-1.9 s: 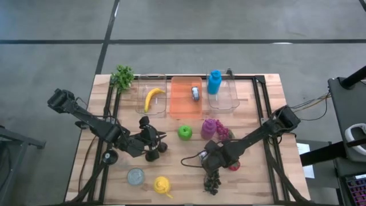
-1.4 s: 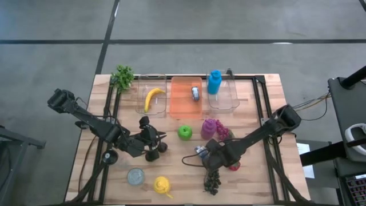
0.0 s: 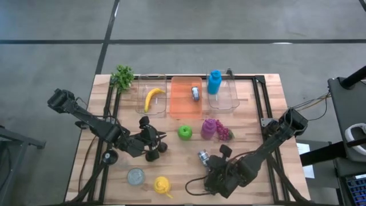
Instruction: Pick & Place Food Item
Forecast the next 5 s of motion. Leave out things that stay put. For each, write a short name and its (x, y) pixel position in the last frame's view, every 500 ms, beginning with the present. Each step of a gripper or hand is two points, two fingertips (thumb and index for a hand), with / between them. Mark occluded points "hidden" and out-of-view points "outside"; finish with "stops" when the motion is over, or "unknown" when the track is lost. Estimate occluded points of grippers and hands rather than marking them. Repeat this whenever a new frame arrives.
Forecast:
robot's right gripper: (206, 162)/(206, 162) (206, 162)/(206, 162) (202, 163)/(202, 163) (207, 156)/(207, 156) (207, 159)/(207, 159) (207, 159)/(209, 157) (206, 160)/(212, 153) (202, 162)/(211, 151) (200, 159)/(209, 149) (201, 157)/(207, 151) (201, 156)/(206, 150)

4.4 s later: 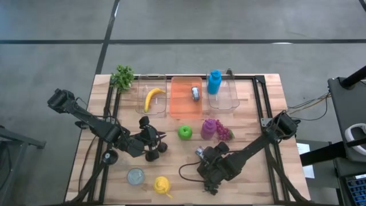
small blue and silver can: (201, 153) (201, 153) (200, 152) (200, 151) (197, 147) (194, 143) (192, 133) (191, 99) hidden hidden hidden
robot's right gripper: (201, 157)/(207, 150) (201, 156)/(206, 150) (201, 156)/(205, 151) (200, 156)/(204, 150) (197, 160)/(201, 153) (192, 161)/(195, 153) (193, 136)/(198, 129) (192, 98)/(198, 92) (190, 83)/(196, 79) (183, 82)/(189, 80) (185, 87)/(191, 86)

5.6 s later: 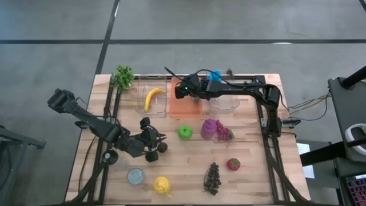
robot's right gripper: (183, 89)/(189, 88) (183, 90)/(189, 89) (184, 91)/(190, 90) (183, 92)/(189, 91) (182, 92)/(190, 90) (182, 87)/(190, 84) (182, 94)/(188, 89) (181, 110)/(183, 107) (185, 139)/(185, 136) (201, 150)/(202, 146) (208, 142)/(209, 139)

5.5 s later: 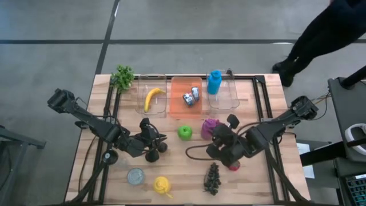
orange drink bottle: hidden hidden hidden (337, 136) (325, 128) (334, 78) (338, 32) (307, 8) hidden hidden hidden
hand on the left: outside outside outside outside outside outside (324, 26)/(316, 30) (302, 12)/(296, 14) outside outside outside
hand on the right: outside outside (352, 65)/(348, 67) (345, 119)/(338, 117) (333, 124)/(325, 120) (345, 74)/(336, 69) (352, 26)/(342, 20) outside outside outside outside
robot's right gripper: (208, 130)/(209, 128) (207, 131)/(209, 128) (207, 127)/(211, 122) (210, 122)/(214, 119) (211, 123)/(214, 120) (209, 124)/(213, 121) (211, 123)/(212, 122) (211, 123)/(212, 122) (211, 124)/(212, 122) (210, 124)/(213, 121) (211, 122)/(216, 118)

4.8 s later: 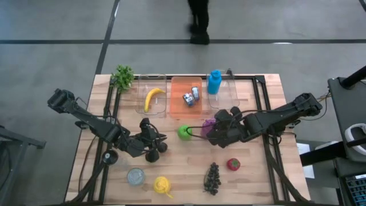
purple bottle: (209, 129) (209, 129) (209, 129) (209, 129) (209, 129) (209, 129) (210, 129) (210, 128) (209, 126) (214, 111) (220, 96)
robot's right gripper: (211, 122)/(215, 118) (210, 124)/(216, 117) (210, 124)/(215, 118) (208, 123)/(213, 117) (208, 123)/(213, 118) (209, 123)/(213, 119) (210, 122)/(211, 120) (210, 122)/(212, 120) (208, 120)/(209, 118) (213, 111)/(215, 109) (224, 87)/(226, 85)

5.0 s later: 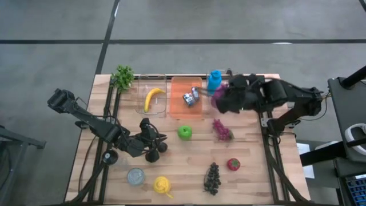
purple bottle: (220, 96) (236, 78) (236, 74) (232, 75) (229, 75) (228, 81) stops
robot's right gripper: (224, 87)/(226, 85) (243, 65)/(246, 64) (240, 64)/(243, 64) (233, 65)/(235, 65) (231, 66)/(233, 65) (231, 71)/(233, 70) (230, 72)/(234, 71) (232, 67)/(237, 66) (227, 85)/(228, 84) (215, 122)/(215, 122) (212, 140)/(212, 140)

